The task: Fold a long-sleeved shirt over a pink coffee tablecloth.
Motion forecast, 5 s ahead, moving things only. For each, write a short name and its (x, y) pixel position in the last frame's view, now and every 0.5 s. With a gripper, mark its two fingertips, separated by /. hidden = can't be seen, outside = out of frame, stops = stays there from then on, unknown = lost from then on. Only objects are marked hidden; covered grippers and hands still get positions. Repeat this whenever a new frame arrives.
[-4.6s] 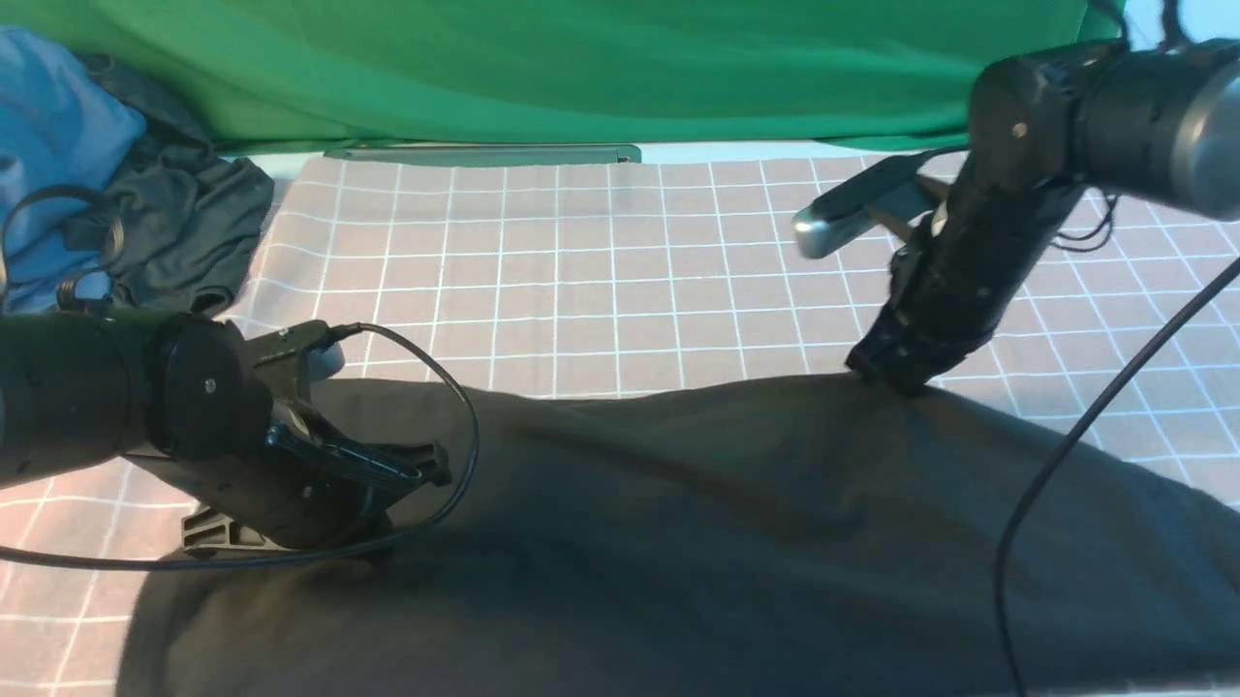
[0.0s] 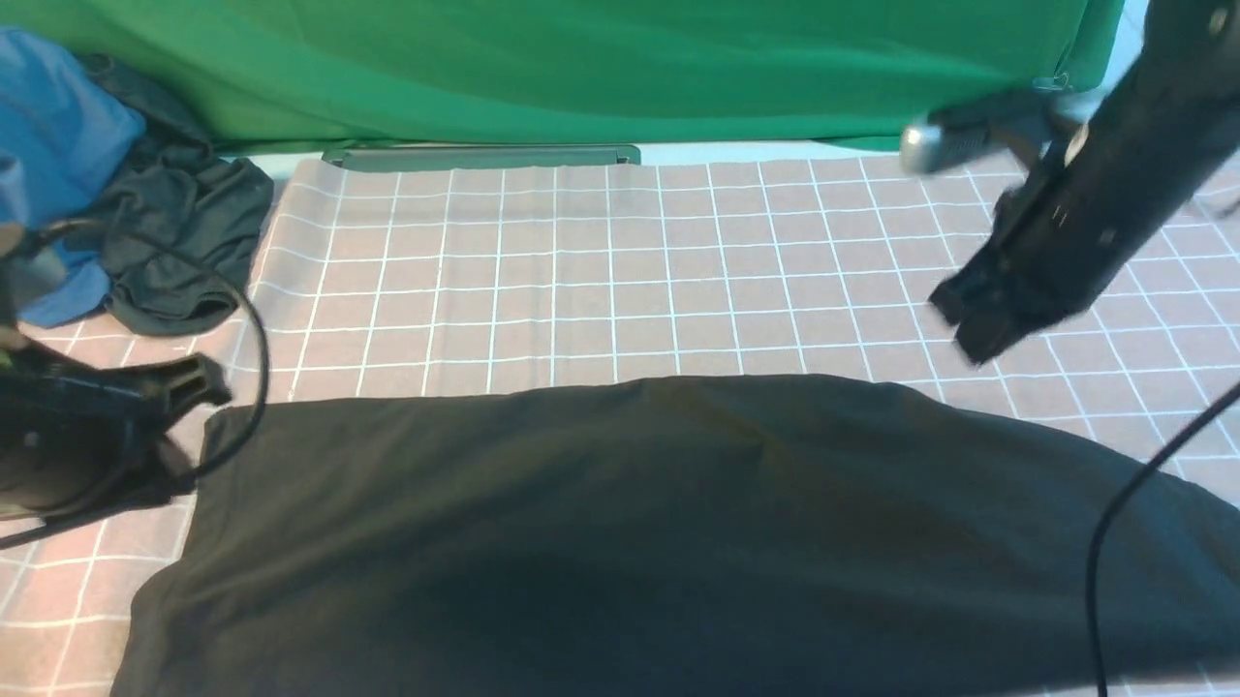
dark long-sleeved shirt: (663, 546) (663, 546) (663, 546) (663, 546) (664, 546) (675, 544) (739, 531) (705, 525) (638, 534) (597, 544) (594, 543)
robot's left gripper: (174, 480)/(190, 473) (318, 638)/(321, 637) (275, 659)/(278, 658) (261, 657)/(264, 656) (225, 601)/(227, 601) (204, 598)/(207, 597) (194, 620)/(197, 619) (116, 608)/(119, 607) stops
robot's right gripper: (959, 356)/(963, 354) (956, 446)/(960, 445) (1066, 389)/(1072, 387) (1188, 546)/outside (1164, 573)/outside outside outside (981, 264)/(998, 263) (546, 430)/(563, 424) (391, 541)/(409, 533) (357, 561)/(433, 507)

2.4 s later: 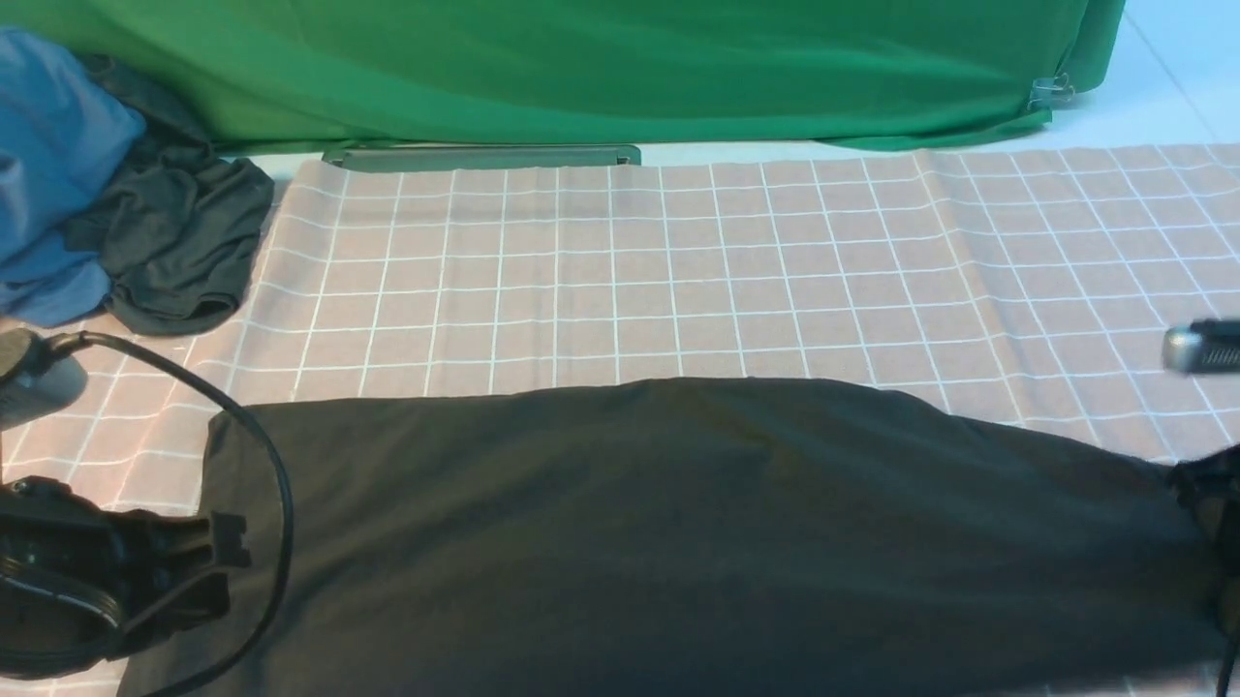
dark long-sleeved shirt: (666, 546) (730, 533) (713, 526) (646, 532) (598, 544) stops
robot's left gripper: (205, 596)/(207, 595) (195, 620)/(198, 619) (126, 610)/(128, 609) (116, 607)/(118, 606) (117, 609)/(119, 608) (117, 609)/(119, 608) (278, 543)/(280, 542) (448, 533)/(450, 533) (347, 574)/(350, 574) (486, 481)/(499, 481) (471, 488)/(524, 500)
robot's right gripper: (1234, 560)/outside outside (1066, 260)/(1083, 260) (571, 411)/(587, 406) (399, 530)/(416, 522) (345, 575)/(422, 526) (755, 296)/(760, 293) (882, 353)/(887, 350) (871, 346)/(876, 342) (854, 333)/(858, 329) (850, 328)/(855, 324)

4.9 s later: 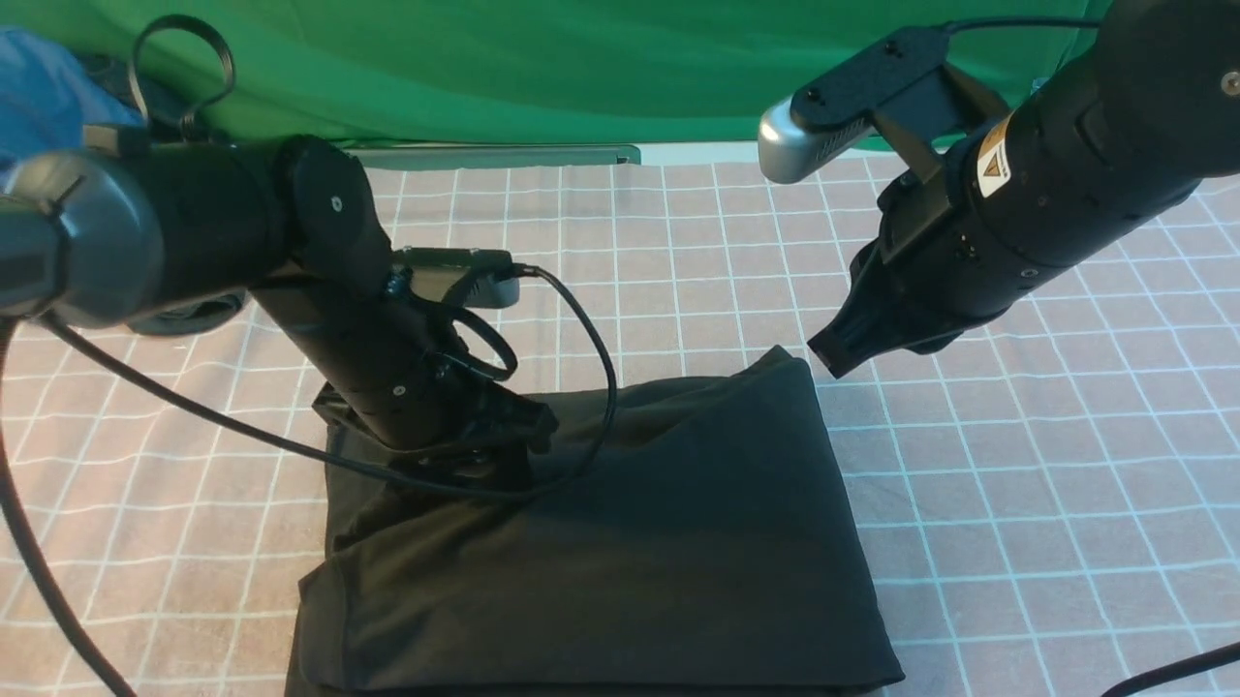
robot's left gripper: (471, 486)/(522, 496) (483, 520)/(508, 526) (493, 473)/(495, 473) (453, 453)/(455, 453) (415, 437)/(445, 442) (498, 418)/(500, 418) (429, 488)/(431, 488) (378, 513)/(380, 513) (446, 523)/(449, 523) (429, 646)/(431, 646) (425, 642)/(427, 642)
robot's right gripper: (852, 330)/(856, 327) (847, 323)/(851, 319) (844, 321)/(848, 318) (839, 320)/(843, 317) (833, 319)/(838, 316) (830, 318)/(834, 315) (821, 314)/(826, 311) (821, 314)/(826, 311) (834, 344)/(838, 340) (818, 540)/(823, 538) (810, 649)/(814, 647)

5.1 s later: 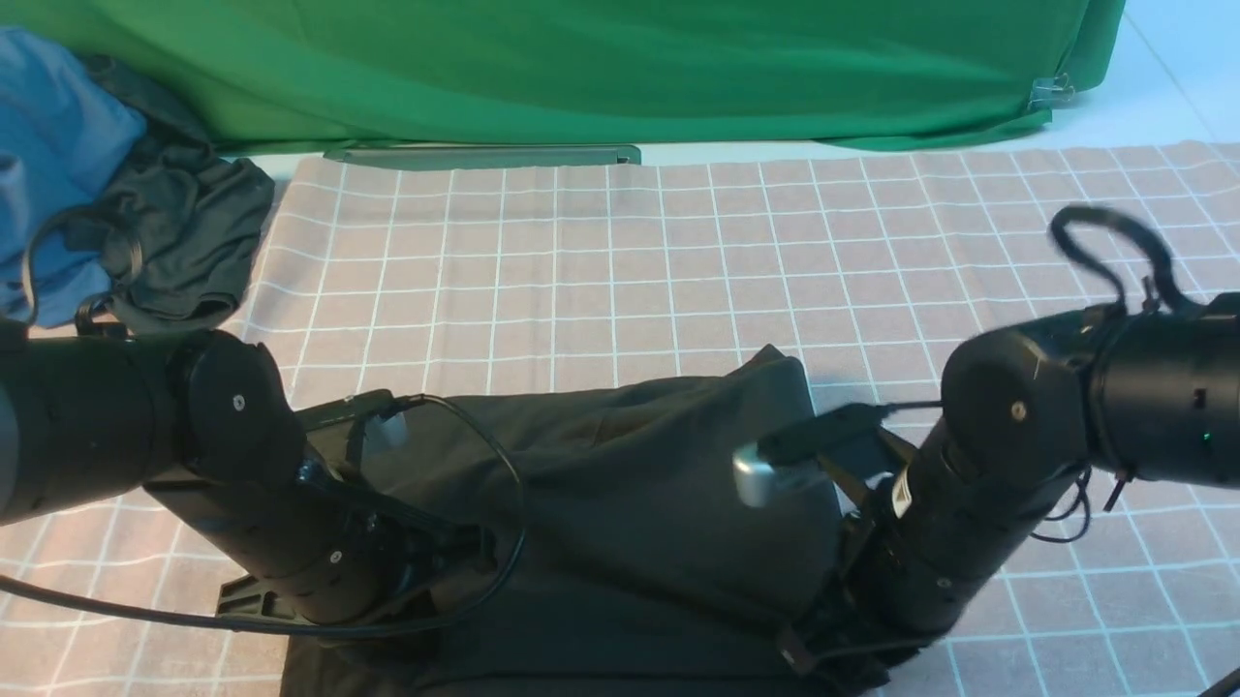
robot's left gripper: (425, 642)/(427, 642) (416, 634)/(418, 633) (491, 481)/(493, 480) (534, 422)/(558, 422) (514, 462)/(567, 474) (532, 473)/(536, 474) (507, 414)/(511, 415) (478, 398)/(485, 399) (509, 391)/(517, 390) (569, 440)/(571, 440) (528, 399)/(530, 398)
robot's right gripper: (837, 660)/(841, 658) (830, 538)/(834, 536) (752, 450)/(756, 448) (784, 407)/(788, 405) (784, 405)/(789, 403) (783, 395)/(788, 393) (782, 391)/(786, 389) (780, 386)/(784, 384) (757, 396)/(762, 395) (764, 388)/(768, 387) (769, 395)/(773, 394)

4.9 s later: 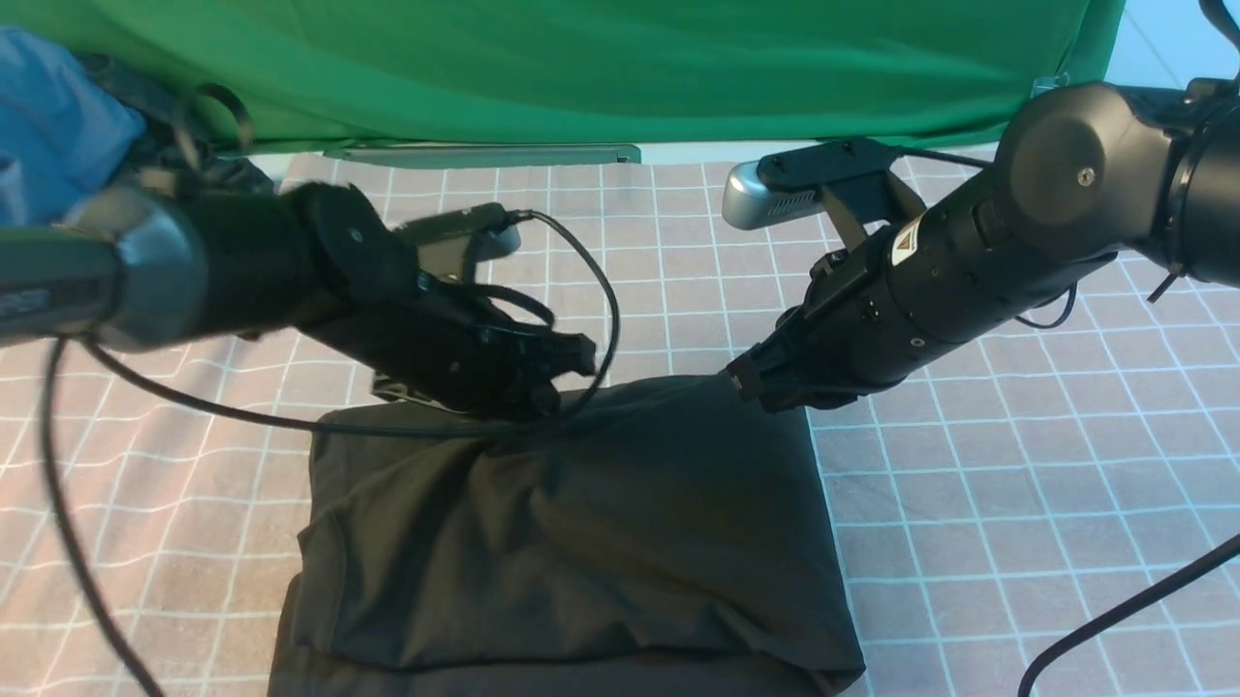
robot's left gripper: (550, 409)/(552, 409) (480, 482)/(481, 482) (421, 545)/(423, 544) (370, 501)/(372, 501) (315, 542)/(317, 542) (329, 539)/(331, 538) (330, 529)/(332, 528) (331, 529)/(333, 528) (325, 509)/(327, 508) (310, 443)/(320, 439) (296, 505)/(361, 485)
robot's right gripper: (765, 393)/(770, 391) (735, 377)/(740, 376) (768, 412)/(772, 411) (771, 376)/(775, 374) (664, 401)/(677, 380) (603, 454)/(618, 405) (606, 430)/(607, 424) (596, 384)/(597, 378) (592, 402)/(602, 370) (652, 292)/(656, 286) (702, 265)/(705, 260)

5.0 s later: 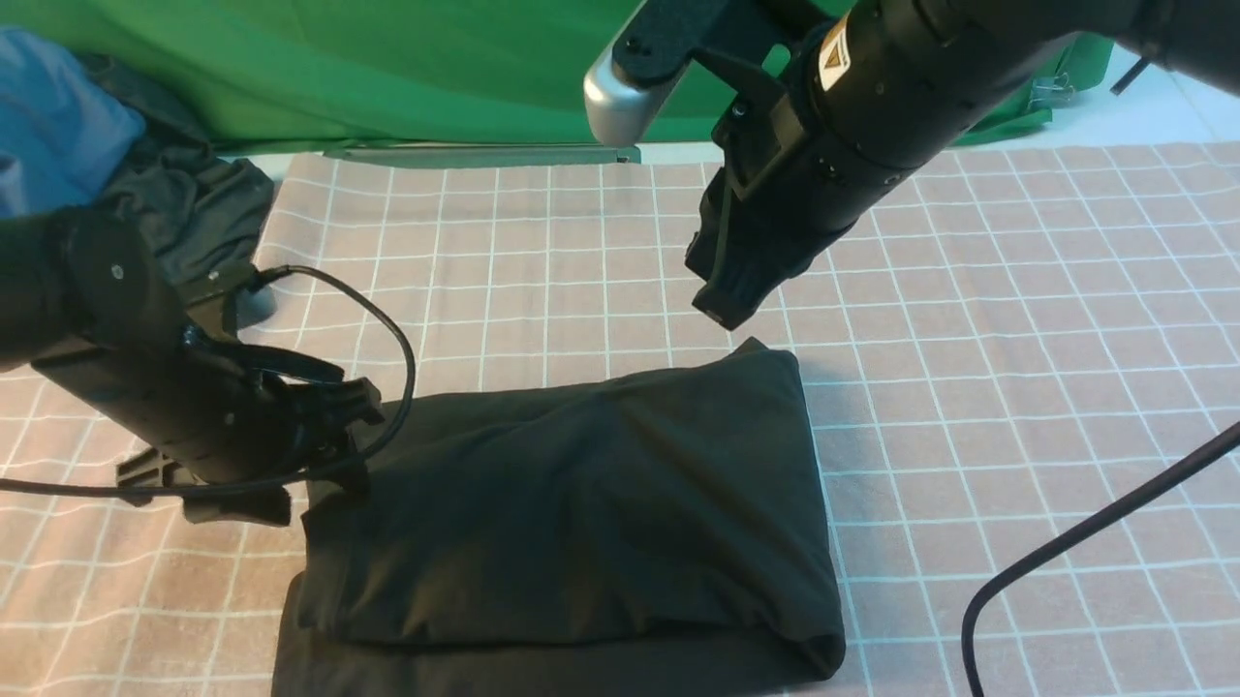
robot's left gripper: (296, 505)/(361, 485) (332, 488)/(336, 487) (297, 440)/(302, 440) (266, 440)/(304, 433) (261, 610)/(327, 590) (302, 639)/(338, 631) (292, 619)/(294, 619) (243, 650)/(246, 649) (381, 553)/(383, 552) (318, 646)/(320, 645) (317, 646)/(319, 645)
robot's right gripper: (702, 265)/(705, 260) (694, 269)/(697, 264) (690, 262)/(693, 257) (720, 319)/(724, 314) (710, 322)/(713, 317) (704, 318)/(707, 313) (727, 352)/(731, 347) (746, 433)/(749, 429) (639, 527)/(644, 524) (659, 639)/(664, 635) (663, 553)/(668, 550)

